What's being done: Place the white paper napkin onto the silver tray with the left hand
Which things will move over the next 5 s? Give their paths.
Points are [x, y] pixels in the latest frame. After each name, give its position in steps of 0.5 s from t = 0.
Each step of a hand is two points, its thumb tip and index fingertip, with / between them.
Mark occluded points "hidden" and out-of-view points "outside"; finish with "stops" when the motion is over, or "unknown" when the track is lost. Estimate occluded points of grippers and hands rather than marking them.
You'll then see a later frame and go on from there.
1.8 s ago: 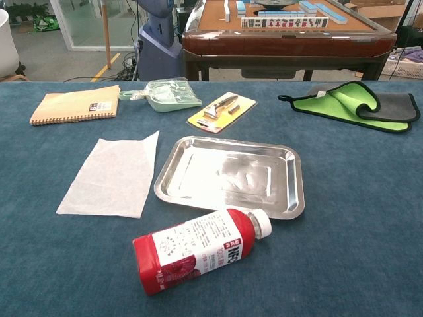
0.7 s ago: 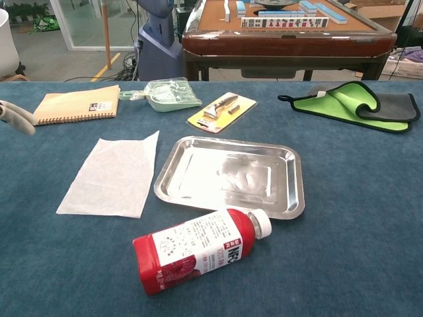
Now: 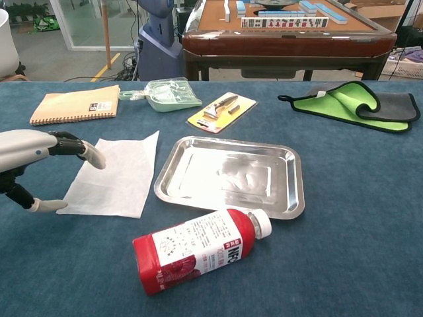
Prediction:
white paper napkin: [113, 178] [113, 178] [113, 178] [112, 176] [109, 172] [110, 158] [116, 148] [125, 136] [174, 134] [223, 158] [235, 174]
left robot hand: [67, 204]/[103, 168] [88, 213]/[122, 178] [100, 217]/[132, 182] [100, 215]/[129, 182] [98, 209]/[122, 184] [94, 190]/[109, 176] [102, 169]/[109, 165] [118, 142]/[120, 140] [164, 128]/[166, 125] [205, 144]/[209, 144] [197, 159]/[204, 161]

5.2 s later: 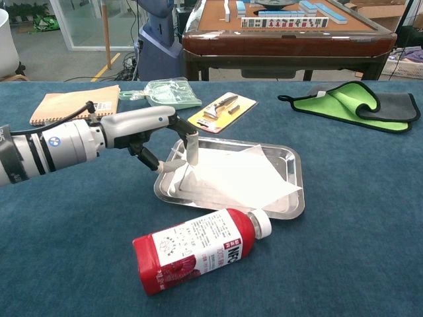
white paper napkin: [235, 175] [231, 176] [231, 176] [231, 176] [231, 175] [231, 175] [229, 173] stops
left robot hand: [185, 161]/[193, 164] [175, 156]/[183, 157] [175, 142]/[185, 149] [182, 150]/[190, 165] [186, 175]/[193, 190] [185, 182]/[191, 195] [182, 181]/[186, 192] [178, 170]/[182, 180] [176, 143]/[182, 155] [79, 119]/[118, 88] [0, 99]/[9, 68]

